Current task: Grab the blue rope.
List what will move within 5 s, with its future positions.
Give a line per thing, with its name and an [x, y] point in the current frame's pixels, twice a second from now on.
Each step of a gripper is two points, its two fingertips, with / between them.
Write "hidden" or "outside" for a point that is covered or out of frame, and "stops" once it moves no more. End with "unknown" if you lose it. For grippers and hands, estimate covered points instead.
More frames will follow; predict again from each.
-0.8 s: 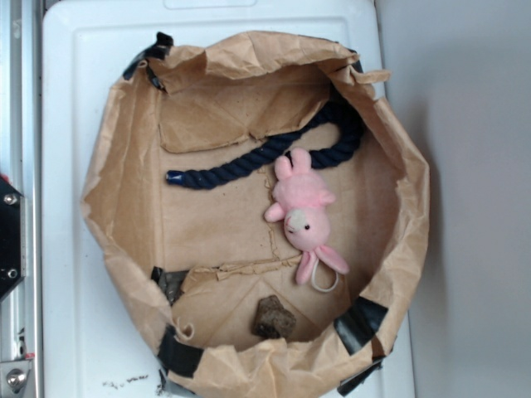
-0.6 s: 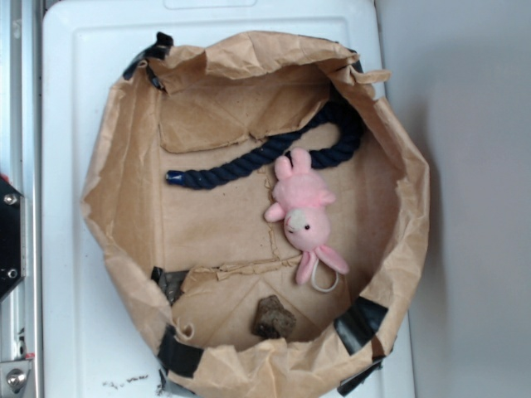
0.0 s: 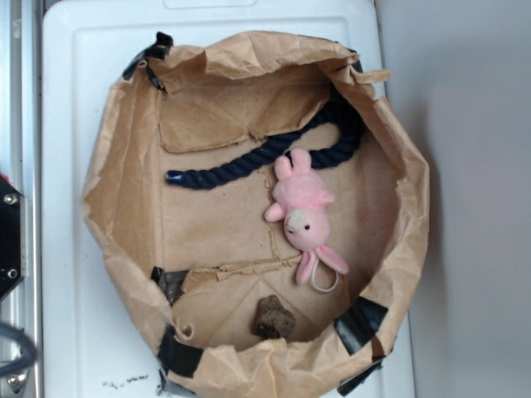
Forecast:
black robot gripper: outside outside outside [151, 118]/[149, 197] [144, 151]/[142, 229] [111, 192]/[106, 271] [141, 187]/[137, 265] [192, 168]/[189, 247] [236, 148]/[230, 226] [235, 147]/[229, 223] [216, 148]/[212, 222]

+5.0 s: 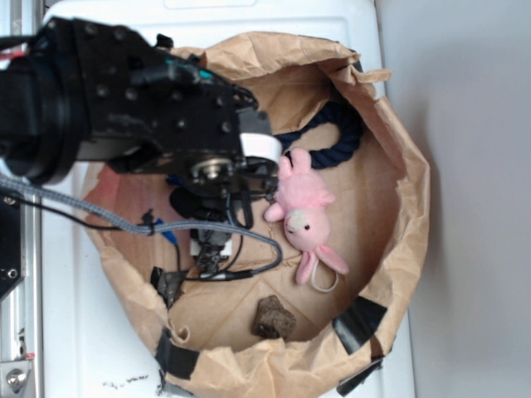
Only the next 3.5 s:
dark blue rope: [284, 144] [284, 144] [284, 144] [284, 144] [284, 146] [287, 150] [290, 155] [290, 154]
black robot gripper: [216, 148]/[212, 222] [195, 148]/[194, 222] [193, 142]/[200, 215] [196, 138]/[210, 209] [224, 141]/[237, 208] [242, 153]/[253, 203] [251, 170]/[258, 195] [256, 167]/[262, 192]

